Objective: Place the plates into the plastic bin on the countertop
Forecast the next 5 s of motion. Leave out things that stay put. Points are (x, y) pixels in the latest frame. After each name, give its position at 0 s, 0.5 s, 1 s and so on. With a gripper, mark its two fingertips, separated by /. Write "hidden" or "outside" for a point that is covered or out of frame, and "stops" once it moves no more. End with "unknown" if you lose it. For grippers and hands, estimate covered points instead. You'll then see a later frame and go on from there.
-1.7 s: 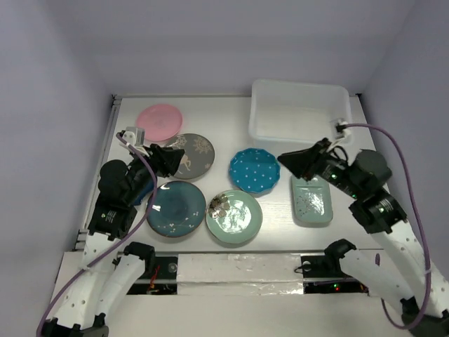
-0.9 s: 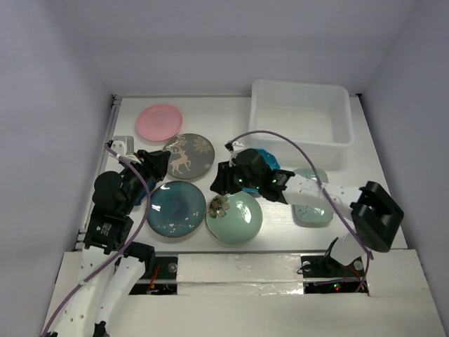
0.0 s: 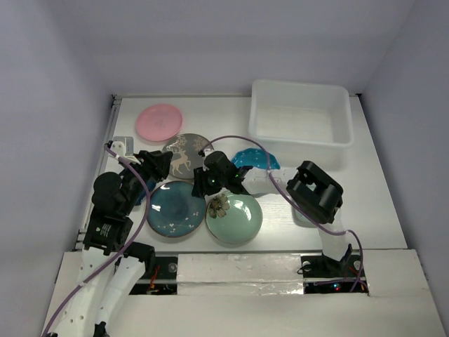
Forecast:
dark teal round plate: (176, 209) (177, 210) (188, 194) (240, 141) (294, 110) (296, 126) stops
green flower plate: (234, 216) (234, 216) (234, 216) (234, 216) (234, 216) (234, 216) (234, 216) (234, 216) (234, 216) (240, 189) (248, 142)
robot's right gripper: (193, 194)/(200, 191) (196, 198)/(197, 198) (202, 191)/(203, 191) (265, 125)/(266, 125) (321, 111)/(322, 111) (314, 124)/(318, 128) (318, 113)/(329, 124) (268, 169)/(268, 169) (260, 210)/(268, 213) (248, 217)/(248, 217) (256, 181)/(256, 181)

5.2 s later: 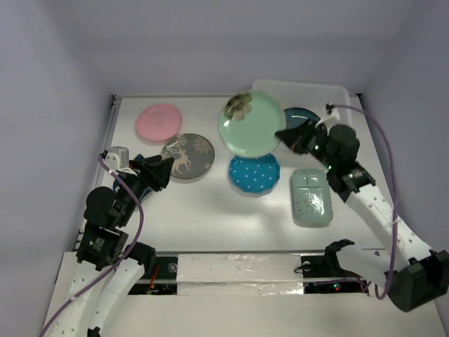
green flower plate: (252, 124) (290, 116) (300, 124) stops
blue polka-dot plate: (255, 171) (255, 171) (255, 171) (255, 171) (255, 171) (255, 171) (248, 173) (245, 161) (275, 122) (291, 118) (293, 125)
robot's right gripper: (279, 130)/(279, 130) (314, 123)/(314, 123) (316, 130)/(316, 130) (319, 117)/(333, 129) (289, 153)/(289, 153) (271, 180)/(282, 186) (273, 178)/(273, 178) (271, 190)/(271, 190) (305, 106)/(305, 106) (315, 125)/(315, 125) (311, 121)/(323, 129)

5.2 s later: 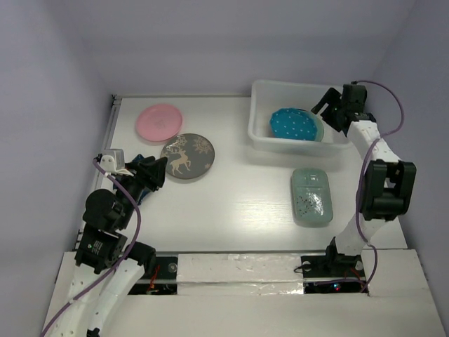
green rectangular divided plate: (311, 196) (311, 196) (311, 196) (312, 196) (310, 197) (289, 200) (286, 153) (299, 110) (298, 117) (298, 120) (298, 124)
robot's left gripper: (155, 156)/(166, 156) (204, 160)/(206, 160) (275, 195)/(287, 197) (289, 198)/(301, 199) (299, 192)/(301, 192) (275, 196)/(277, 196) (267, 140)/(269, 140) (285, 100)/(287, 99) (284, 110)/(286, 109) (282, 118)/(284, 118) (280, 119)/(292, 114)
robot's right gripper: (315, 110)/(329, 121) (319, 120)/(319, 120) (319, 150)/(325, 150) (309, 162)/(315, 162) (306, 164)/(311, 164) (313, 167)/(321, 164) (322, 168)/(326, 167) (324, 172)/(324, 172) (320, 174)/(320, 174) stops

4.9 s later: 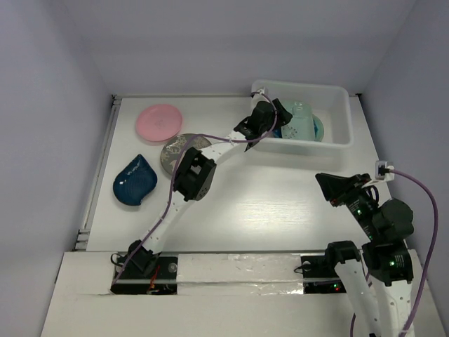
grey reindeer plate: (188, 156) (188, 156) (188, 156) (188, 156) (188, 156) (196, 153) (207, 151) (211, 154) (215, 157) (214, 157) (209, 160)
robot's left gripper: (281, 119)/(291, 114) (266, 102)/(284, 98) (206, 141)/(208, 140) (170, 181)/(177, 173) (176, 182)/(183, 172) (182, 176)/(188, 169) (197, 171)/(198, 170) (200, 179)/(204, 174) (203, 175)/(207, 170) (202, 174)/(203, 172) (193, 176)/(194, 174)
robot's right gripper: (317, 173)/(320, 172) (317, 172)/(321, 172) (313, 175)/(313, 175) (307, 177)/(309, 176) (306, 175)/(308, 175) stops

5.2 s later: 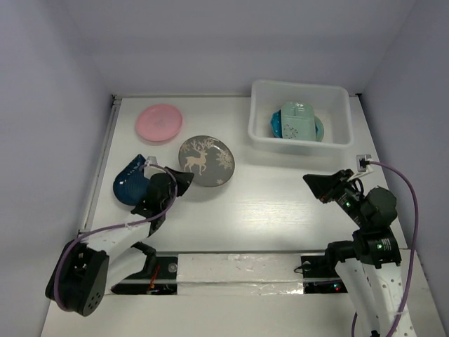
grey reindeer plate: (206, 161) (221, 130) (271, 106) (297, 111) (301, 116) stops
robot's left gripper: (190, 173)/(191, 172) (198, 141)/(199, 140) (255, 112)/(256, 111) (280, 116)/(281, 115) (282, 117)/(284, 116) (277, 118)/(282, 116) (264, 115)/(278, 112) (214, 106)/(228, 104) (156, 145)/(170, 141) (134, 164)/(152, 160) (133, 165)/(152, 162)
robot's right gripper: (304, 175)/(306, 174) (305, 174)/(306, 174) (313, 173)/(315, 172) (314, 174)/(316, 174) (314, 174)/(316, 174) (314, 175)/(316, 175) (314, 175)/(315, 175) (282, 170)/(282, 170) (212, 163)/(214, 163) (165, 166)/(175, 166) (156, 172)/(165, 172)

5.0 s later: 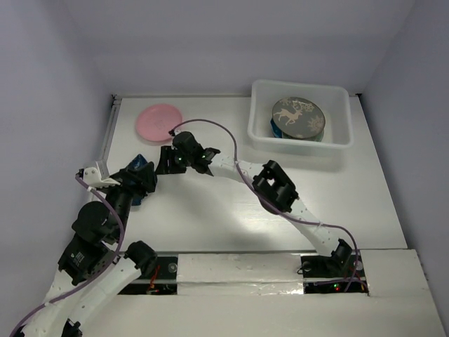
navy leaf-shaped plate: (135, 182) (136, 184) (143, 185) (201, 150) (278, 109) (294, 113) stops
robot's left gripper: (133, 165)/(152, 162) (134, 166)/(152, 162) (132, 166)/(151, 162) (129, 166)/(147, 162) (130, 167)/(147, 163) (130, 167)/(148, 163) (131, 166)/(149, 162) (152, 160)/(168, 157) (167, 158)/(178, 149) (150, 155)/(156, 145) (151, 140)/(155, 133)
robot's right gripper: (156, 172)/(165, 172) (151, 181)/(157, 181) (160, 184)/(160, 184) (207, 136)/(208, 136) (303, 122)/(303, 122) (309, 122)/(309, 122) (311, 115)/(317, 123) (322, 122)/(322, 122) (277, 142)/(279, 142) (271, 154)/(275, 153) (267, 159)/(270, 158)

